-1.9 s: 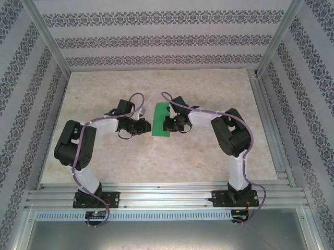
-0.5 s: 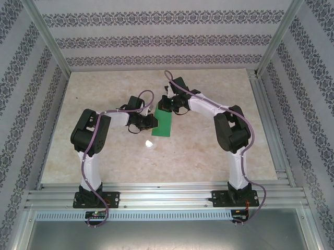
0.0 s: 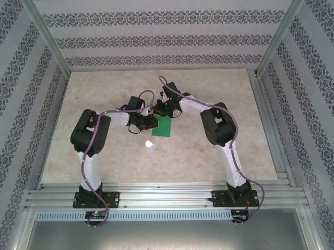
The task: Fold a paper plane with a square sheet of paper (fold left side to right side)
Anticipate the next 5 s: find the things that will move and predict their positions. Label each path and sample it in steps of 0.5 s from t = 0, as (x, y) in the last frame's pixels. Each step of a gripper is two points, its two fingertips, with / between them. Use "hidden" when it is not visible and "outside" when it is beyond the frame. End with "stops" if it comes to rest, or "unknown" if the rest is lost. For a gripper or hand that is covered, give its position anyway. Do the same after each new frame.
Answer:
robot's left gripper: (157, 127)/(158, 126) (157, 127)/(158, 126) (157, 127)/(158, 127) (157, 127)/(158, 127) (157, 127)/(158, 127) (157, 127)/(159, 126) (159, 123)/(161, 122) (158, 120)/(159, 119) (153, 112)/(155, 111) (151, 109)/(153, 108) (162, 119)/(163, 118)
robot's right gripper: (154, 113)/(154, 113) (153, 110)/(153, 110) (155, 104)/(155, 104) (168, 109)/(169, 110) (163, 131)/(163, 131) stops

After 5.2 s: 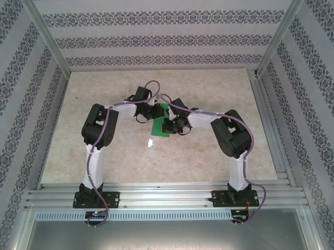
robot's left gripper: (163, 115)/(164, 115) (161, 111)/(162, 111) (161, 108)/(162, 107) (155, 101)/(157, 100) (149, 97)/(152, 96) (134, 104)/(141, 102) (152, 131)/(160, 130) (153, 125)/(162, 124) (154, 129)/(161, 127) stops
robot's right gripper: (163, 132)/(164, 132) (163, 132)/(164, 132) (164, 130)/(165, 130) (164, 130)/(165, 130) (164, 130)/(165, 130) (170, 120)/(175, 121) (171, 127)/(176, 129) (171, 113)/(177, 115) (169, 105)/(175, 107) (165, 108)/(171, 110) (164, 112)/(170, 114)

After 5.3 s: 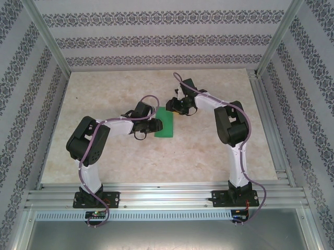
robot's left gripper: (155, 129)/(161, 127) (146, 122)/(155, 122) (156, 130)/(160, 129) (156, 132)/(159, 131) (156, 131)/(159, 131) (156, 131)/(159, 131) (156, 131)/(159, 131) (156, 131)/(159, 131) (156, 127)/(164, 129) (166, 131)/(174, 137) (168, 132)/(171, 134)
robot's right gripper: (166, 110)/(172, 112) (167, 111)/(173, 113) (167, 105)/(174, 107) (165, 106)/(175, 107) (163, 105)/(171, 106) (165, 111)/(173, 113) (165, 113)/(170, 115) (167, 119)/(170, 120) stops

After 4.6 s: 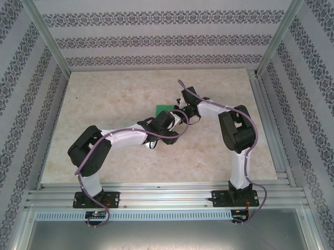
robot's left gripper: (167, 130)/(175, 137) (169, 133)/(170, 134) (168, 132)/(168, 132) (162, 129)/(162, 129) (160, 128)/(160, 128) (159, 125)/(160, 125) stops
robot's right gripper: (168, 121)/(169, 122) (168, 121)/(169, 121) (169, 116)/(174, 118) (178, 122)/(179, 123) (169, 132)/(170, 132) (169, 136)/(170, 136) stops

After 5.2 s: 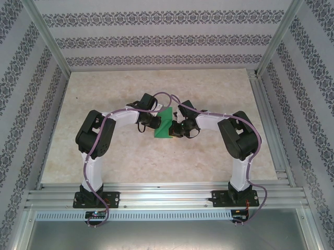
robot's left gripper: (157, 124)/(158, 125) (157, 124)/(158, 125) (157, 124)/(158, 125) (157, 124)/(159, 125) (157, 124)/(159, 125) (153, 123)/(158, 125) (156, 121)/(160, 122) (161, 129)/(163, 129) (160, 131)/(163, 131) stops
robot's right gripper: (169, 136)/(169, 136) (171, 131)/(172, 132) (165, 121)/(165, 121) (163, 121)/(163, 121) (164, 123)/(164, 123) (163, 124)/(163, 124) (163, 124)/(163, 124) (163, 124)/(163, 124) (163, 124)/(163, 124) (163, 124)/(163, 124) (168, 120)/(168, 120)

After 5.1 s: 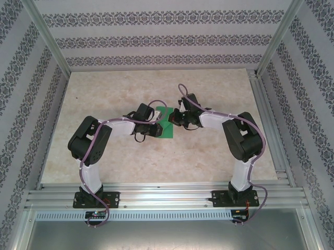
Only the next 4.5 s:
robot's left gripper: (159, 133)/(161, 133) (159, 133)/(161, 133) (159, 133)/(162, 133) (160, 132)/(162, 133) (161, 132)/(163, 133) (161, 132)/(163, 133) (161, 132)/(163, 133) (161, 133)/(163, 133) (166, 131)/(167, 131) (164, 133)/(165, 133)
robot's right gripper: (168, 121)/(168, 121) (164, 129)/(164, 129) (163, 127)/(163, 127) (166, 127)/(166, 127) (177, 119)/(177, 119) (176, 118)/(176, 118) (168, 124)/(168, 124) stops

